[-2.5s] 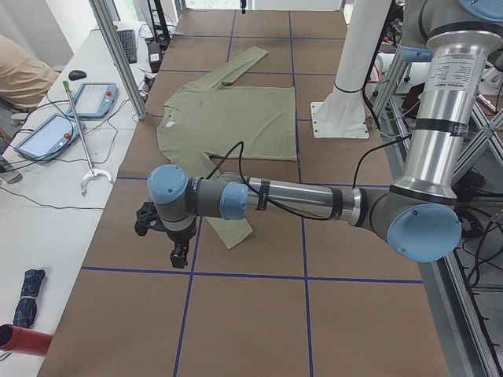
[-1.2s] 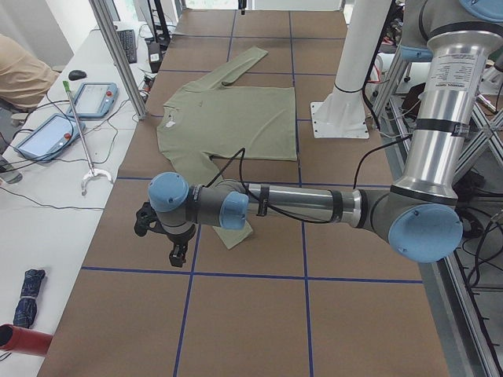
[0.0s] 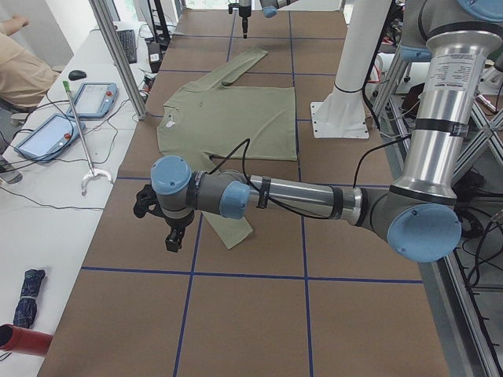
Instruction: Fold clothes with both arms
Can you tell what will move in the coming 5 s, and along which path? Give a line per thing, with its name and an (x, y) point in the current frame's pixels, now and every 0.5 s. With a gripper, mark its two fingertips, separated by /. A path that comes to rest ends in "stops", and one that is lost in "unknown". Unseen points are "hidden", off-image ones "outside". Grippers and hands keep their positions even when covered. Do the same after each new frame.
robot's left gripper: (178, 246)/(189, 219) (177, 244)/(188, 217) (177, 243)/(188, 217) (177, 243)/(188, 217) (178, 244)/(189, 217) (176, 234)/(188, 208) (178, 229)/(190, 203) (179, 226)/(191, 200) (181, 224)/(193, 198) (188, 220)/(199, 196) (209, 219)/(215, 196)
robot's right gripper: (246, 41)/(247, 36) (250, 50)/(251, 45) (253, 51)/(254, 47) (255, 50)/(255, 49) (255, 49)/(255, 49) (247, 49)/(247, 49) (226, 57)/(226, 57) (207, 81)/(208, 81) (205, 114)/(205, 114) (205, 127)/(209, 126) (205, 122)/(214, 117)

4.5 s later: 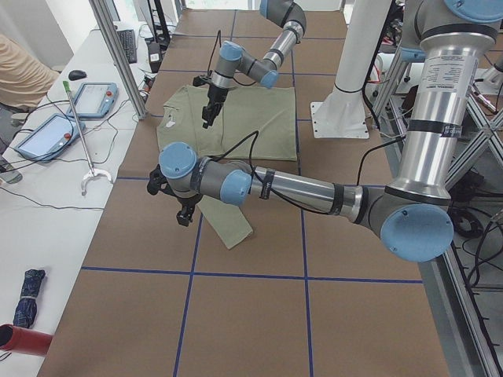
olive green long-sleeve shirt: (222, 132) (222, 132) (222, 132) (222, 132) (222, 132) (222, 132) (222, 131) (222, 130) (223, 128) (225, 123) (226, 123)
robot's left gripper: (190, 220)/(200, 195) (211, 221)/(216, 198) (222, 244)/(225, 221) (225, 250)/(229, 230) (228, 253)/(231, 234) (229, 250)/(231, 237) (229, 237)/(229, 237) (228, 196)/(228, 195) (220, 118)/(220, 118) (217, 76)/(217, 75) (220, 75)/(219, 72)
robot's right gripper: (205, 128)/(209, 126) (206, 119)/(215, 115) (213, 78)/(222, 76) (218, 54)/(226, 52) (219, 53)/(227, 51) (219, 54)/(227, 52) (220, 54)/(227, 52) (221, 50)/(229, 49) (223, 45)/(230, 42) (226, 32)/(231, 29) (228, 24)/(232, 20)

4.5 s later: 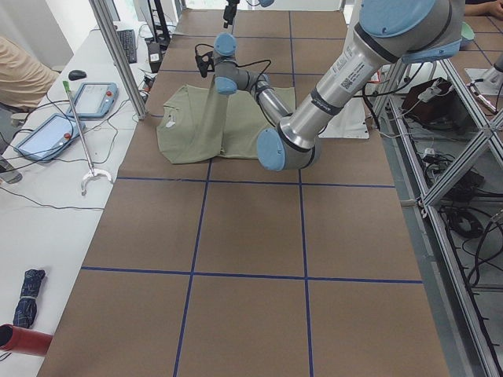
robot's left gripper: (218, 75)/(218, 74) (220, 76)/(218, 72) (225, 79)/(221, 64) (242, 91)/(238, 75) (247, 111)/(246, 95) (249, 117)/(250, 101) (250, 118)/(250, 101) (250, 119)/(250, 102) (250, 119)/(250, 102) (250, 121)/(249, 105) (266, 140)/(262, 125)
robot's right gripper: (227, 30)/(231, 27) (228, 24)/(232, 20) (229, 24)/(233, 20) (238, 40)/(244, 36) (262, 71)/(269, 66) (284, 85)/(291, 81) (289, 90)/(297, 86) (289, 91)/(296, 87) (291, 91)/(293, 89) (292, 87)/(292, 87) (292, 84)/(293, 84)

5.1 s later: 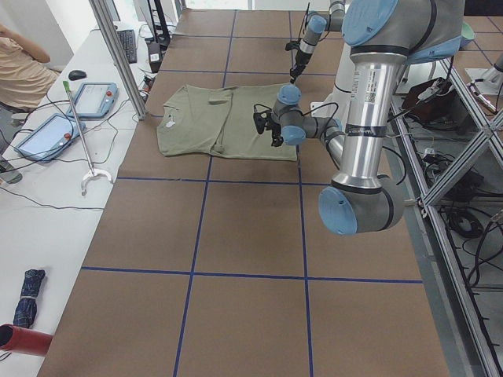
olive green long-sleeve shirt: (227, 122) (227, 122) (227, 122) (227, 122) (227, 121) (228, 121) (233, 119) (240, 117) (234, 119) (226, 121) (220, 121)
robot's left gripper: (272, 145)/(268, 131) (290, 160)/(285, 148) (296, 162)/(292, 151) (297, 163)/(293, 154) (296, 162)/(294, 157) (295, 158)/(295, 157) (302, 149)/(302, 149) (313, 138)/(313, 138) (305, 122)/(304, 121) (255, 121)/(255, 121) (212, 130)/(212, 129)
robot's right gripper: (292, 84)/(293, 84) (292, 84)/(293, 84) (292, 84)/(293, 84) (292, 84)/(293, 84) (292, 84)/(292, 84) (292, 84)/(293, 84) (297, 83)/(297, 83) (305, 75)/(306, 75) (291, 67)/(291, 67) (258, 66)/(258, 66) (223, 64)/(223, 64)

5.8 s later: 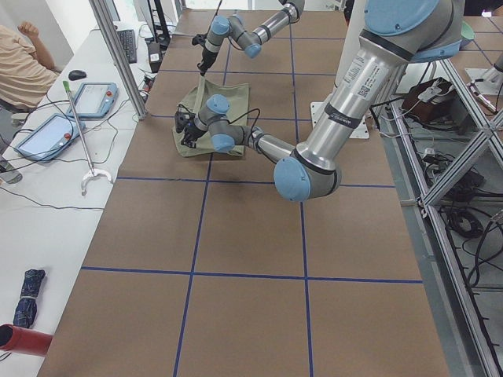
olive green long-sleeve shirt: (212, 120) (212, 120) (212, 120) (212, 120) (212, 120) (212, 120) (212, 120) (212, 120) (219, 117) (243, 108) (258, 105)
robot's left gripper: (183, 144)/(183, 144) (182, 149)/(182, 147) (182, 149)/(182, 141) (186, 144)/(186, 135) (188, 144)/(188, 135) (188, 143)/(188, 134) (188, 145)/(188, 136) (188, 147)/(188, 138) (190, 144)/(190, 135) (202, 134)/(202, 125) (216, 127)/(216, 116)
robot's right gripper: (203, 76)/(204, 76) (200, 79)/(203, 77) (206, 79)/(215, 74) (231, 79)/(241, 76) (241, 84)/(251, 81) (244, 86)/(254, 83) (246, 87)/(252, 85) (249, 87)/(249, 87) (253, 83)/(253, 83) (288, 81)/(288, 81) (321, 83)/(322, 82)

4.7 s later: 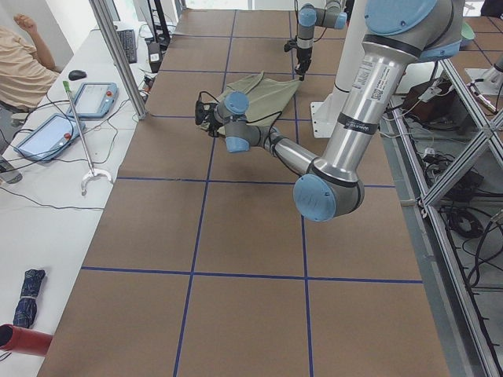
olive green long-sleeve shirt: (251, 104) (262, 105) (266, 105) (266, 105) (266, 105) (266, 105) (252, 112) (233, 121) stops
robot's left gripper: (208, 131)/(208, 122) (223, 128)/(222, 115) (247, 138)/(244, 125) (258, 140)/(255, 128) (260, 143)/(257, 133) (253, 140)/(253, 139) (221, 141)/(221, 141) (181, 137)/(181, 137) (174, 133)/(174, 125) (191, 130)/(191, 120) (194, 133)/(194, 123)
robot's right gripper: (302, 81)/(302, 81) (326, 84)/(328, 81) (299, 80)/(309, 74) (269, 72)/(280, 68) (265, 73)/(275, 69) (264, 73)/(274, 68) (264, 73)/(274, 68) (261, 72)/(272, 68) (262, 75)/(272, 72) (272, 94)/(278, 87) (282, 100)/(281, 90)

